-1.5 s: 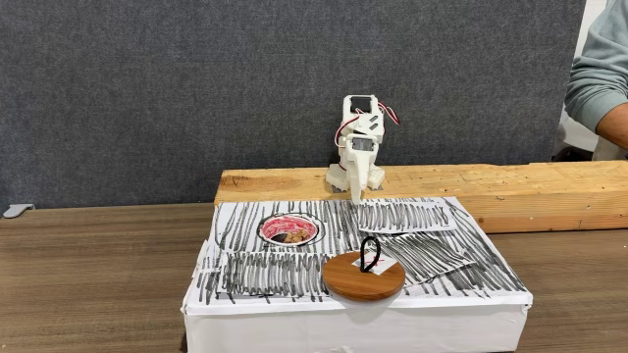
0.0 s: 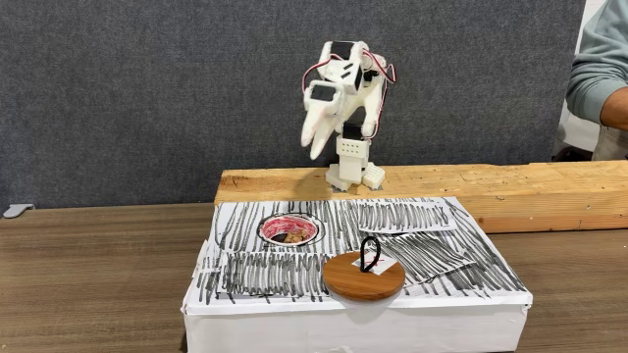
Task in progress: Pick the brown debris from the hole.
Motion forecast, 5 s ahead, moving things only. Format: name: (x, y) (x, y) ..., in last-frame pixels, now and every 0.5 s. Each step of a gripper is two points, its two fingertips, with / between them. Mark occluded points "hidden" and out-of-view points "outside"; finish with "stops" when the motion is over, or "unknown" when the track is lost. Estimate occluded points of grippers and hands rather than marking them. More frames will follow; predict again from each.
white robot gripper: (304, 145)/(313, 159) (303, 173)/(315, 176) (303, 198)/(317, 192) (302, 213)/(315, 205) (298, 224)/(312, 214) (294, 234)/(310, 223) (290, 243)/(305, 232) (288, 245)/(305, 233) (288, 245)/(304, 234) (288, 244)/(301, 234) (289, 243)/(298, 235)

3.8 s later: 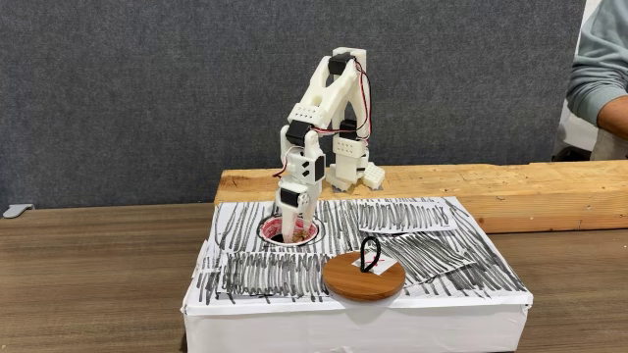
brown debris piece: (297, 236) (297, 236) (296, 236) (292, 229) (301, 193) (355, 170) (386, 185) (379, 223) (361, 235) stops
white robot gripper: (287, 245)/(305, 233) (288, 244)/(302, 234) (289, 244)/(299, 235) (286, 236)/(293, 228) (298, 200)/(304, 192) (360, 175)/(359, 171) (400, 176)/(390, 173) (403, 185)/(388, 180) (420, 183)/(385, 180) stops

